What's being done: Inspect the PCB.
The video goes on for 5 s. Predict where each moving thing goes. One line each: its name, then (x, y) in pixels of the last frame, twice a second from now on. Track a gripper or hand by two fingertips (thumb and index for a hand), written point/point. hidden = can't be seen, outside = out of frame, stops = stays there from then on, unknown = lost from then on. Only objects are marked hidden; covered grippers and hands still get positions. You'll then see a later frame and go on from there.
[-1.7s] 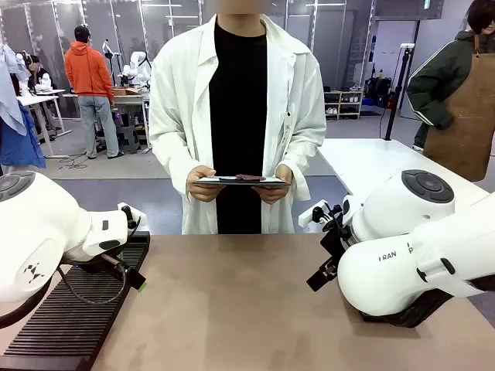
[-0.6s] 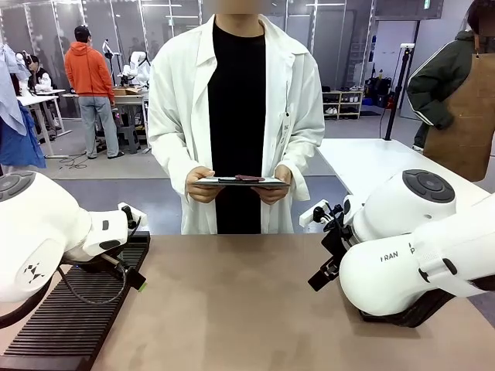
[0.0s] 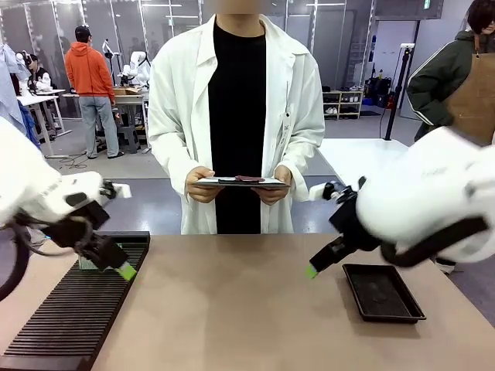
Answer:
robot's left gripper: (133, 276)/(110, 266) (73, 242)/(67, 257) outside outside outside outside outside (27, 215)/(15, 193) (48, 220)/(39, 197) (39, 236)/(40, 207) (46, 234)/(69, 211)
robot's right gripper: (333, 261)/(309, 274) (373, 248)/(365, 240) (455, 258)/(462, 230) (486, 277)/outside stops

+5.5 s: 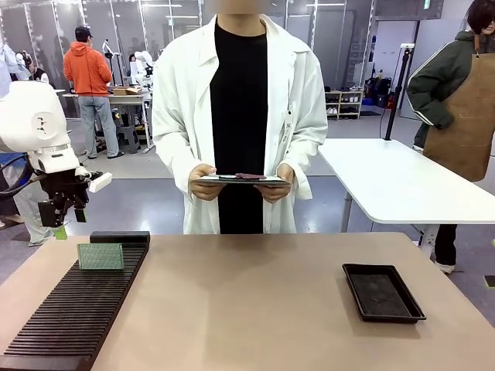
green circuit board: (101, 257) (101, 257) (101, 257) (101, 257) (101, 257) (100, 256) (90, 245) (78, 226) (96, 222) (118, 218) (130, 210)
robot's left gripper: (63, 238)/(83, 222) (79, 246)/(95, 232) (83, 258)/(97, 244) (84, 263)/(92, 256) (84, 266)/(90, 260) (86, 265)/(87, 264) (80, 252)/(80, 252) (63, 243)/(63, 243) (92, 237)/(92, 237) (129, 222)/(129, 223) (143, 213)/(143, 214)

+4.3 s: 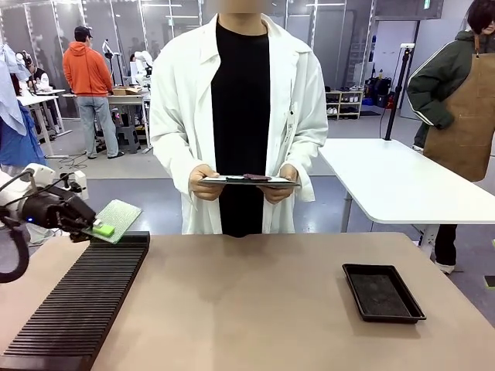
green circuit board: (114, 221) (126, 213) (138, 205) (140, 203) (140, 203) (140, 203) (140, 203) (142, 202) (146, 199) (150, 196) (180, 171)
clipboard with paper: (249, 181) (250, 180) (251, 179) (256, 172) (273, 171) (277, 171) (269, 164) (260, 162) (254, 169) (247, 175) (260, 180)
maroon pen: (257, 177) (258, 176) (260, 175) (263, 167) (280, 165) (285, 166) (280, 159) (272, 158) (264, 166) (257, 174) (269, 179)
hand on the left: (219, 175)/(225, 185) (219, 174)/(225, 185) (220, 173)/(225, 185) (221, 167)/(231, 178) (213, 171)/(227, 181) (169, 177)/(175, 190) (135, 186)/(126, 197) (140, 192)/(126, 198) (145, 189)/(131, 195) (150, 187)/(137, 192) (183, 161)/(169, 166)
hand on the right: (281, 175)/(258, 186) (274, 173)/(260, 185) (267, 171)/(261, 184) (273, 167)/(260, 177) (289, 166)/(270, 176) (282, 164)/(273, 175) (268, 157)/(264, 169) (263, 155)/(255, 167) (263, 161)/(259, 176) (264, 167)/(262, 185) (275, 171)/(273, 189)
robot's left gripper: (116, 232)/(116, 233) (139, 215)/(140, 216) (146, 212)/(146, 213) (144, 213)/(144, 214) (144, 213)/(144, 214) (144, 213)/(144, 214) (144, 213)/(144, 214) (144, 213)/(144, 214) (144, 213)/(144, 214) (137, 201)/(141, 220) (135, 196)/(140, 221)

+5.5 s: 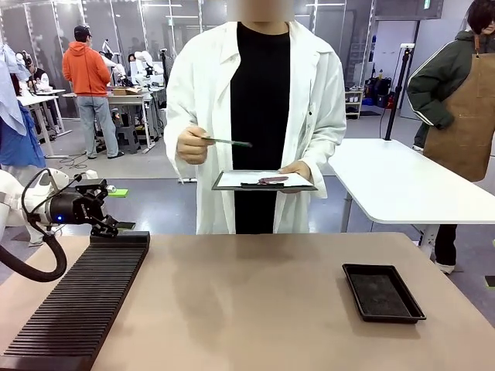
green circuit board: (226, 141) (236, 139) (246, 137) (257, 134) (258, 134) (258, 134) (269, 141) (299, 116) (296, 138) (285, 170) (288, 173)
clipboard with paper: (263, 180) (260, 178) (257, 176) (254, 175) (254, 174) (256, 174) (261, 177) (270, 178) (271, 181) (271, 184) (275, 186)
maroon pen: (274, 179) (270, 177) (267, 175) (264, 172) (264, 171) (266, 170) (271, 172) (279, 174) (281, 177) (280, 180) (283, 182)
hand on the left: (207, 134)/(215, 142) (219, 134)/(225, 143) (230, 133)/(236, 144) (241, 132)/(246, 145) (243, 128)/(248, 137) (244, 128)/(248, 137) (256, 134)/(251, 148) (282, 127)/(280, 138) (286, 145)/(280, 155) (279, 164)/(271, 178) (281, 167)/(278, 179)
hand on the right: (279, 171)/(278, 190) (277, 170)/(276, 188) (276, 169)/(275, 186) (274, 168)/(273, 184) (274, 166)/(272, 182) (276, 166)/(274, 182) (280, 168)/(278, 184) (287, 170)/(284, 185) (291, 172)/(283, 188) (295, 172)/(282, 191) (297, 174)/(285, 194)
robot's left gripper: (130, 196)/(136, 225) (129, 197)/(136, 226) (129, 197)/(136, 226) (123, 197)/(129, 226) (12, 210)/(29, 243) outside outside stops
robot's right gripper: (487, 281)/outside (487, 281)/outside (487, 281)/outside (487, 281)/outside (487, 281)/outside (487, 281)/outside (487, 281)/outside (487, 281)/outside (487, 281)/outside (487, 281)/outside (476, 269)/(485, 229)

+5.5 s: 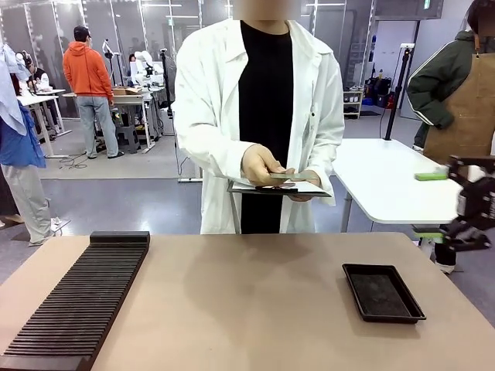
hand on the left: (283, 170)/(285, 181) (285, 170)/(287, 180) (287, 170)/(290, 179) (289, 169)/(293, 178) (288, 169)/(290, 179) (285, 171)/(288, 180) (285, 175)/(288, 185) (285, 174)/(288, 184) (279, 159)/(284, 191) (273, 144)/(281, 197) (262, 152)/(267, 185)
hand on the right: (299, 175)/(289, 196) (299, 176)/(290, 196) (299, 177)/(291, 195) (299, 178)/(292, 194) (299, 177)/(294, 195) (300, 178)/(295, 196) (302, 180)/(295, 198) (302, 180)/(295, 198) (300, 179)/(294, 198) (299, 177)/(292, 197) (288, 177)/(285, 196)
robot's right gripper: (418, 232)/(420, 181) (352, 206)/(351, 155) (303, 201)/(300, 153) (283, 180)/(283, 173) (285, 177)/(284, 171) (285, 175)/(285, 174) stops

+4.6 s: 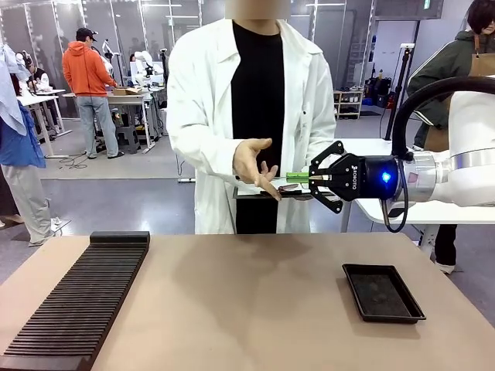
green circuit board: (300, 178) (300, 178) (309, 184) (333, 199) (354, 223) (374, 250) (379, 265) (374, 273) (373, 281) (378, 287) (383, 288)
clipboard with paper: (280, 189) (272, 190) (263, 190) (250, 189) (256, 181) (266, 170) (274, 167) (281, 168) (285, 166) stops
maroon pen: (287, 187) (279, 188) (269, 187) (256, 182) (259, 166) (266, 148) (265, 142) (260, 145) (267, 143) (263, 139) (249, 132)
hand on the left: (271, 141)/(280, 199) (259, 154)/(264, 182) (253, 167)/(252, 176) (253, 180)/(245, 184) (260, 168)/(253, 173) (268, 150)/(264, 157) (267, 142)/(265, 151) (261, 143)/(258, 151) (269, 142)/(265, 149) (265, 137)/(263, 144) (250, 128)/(252, 134)
hand on the right: (299, 177)/(292, 197) (285, 177)/(283, 196) (274, 177)/(275, 194) (265, 176)/(266, 191) (273, 170)/(268, 184) (285, 163)/(272, 174) (290, 162)/(277, 172) (291, 163)/(284, 174) (293, 162)/(284, 171) (295, 160)/(283, 170) (295, 158)/(280, 169)
robot's right gripper: (287, 178)/(287, 177) (287, 178)/(287, 177) (287, 178)/(287, 177) (317, 199)/(316, 198) (372, 243)/(372, 242) (384, 267)/(384, 267) (375, 285)/(374, 284) (369, 292)/(368, 291) (379, 298)/(361, 283) (387, 298)/(363, 278) (398, 293)/(368, 274)

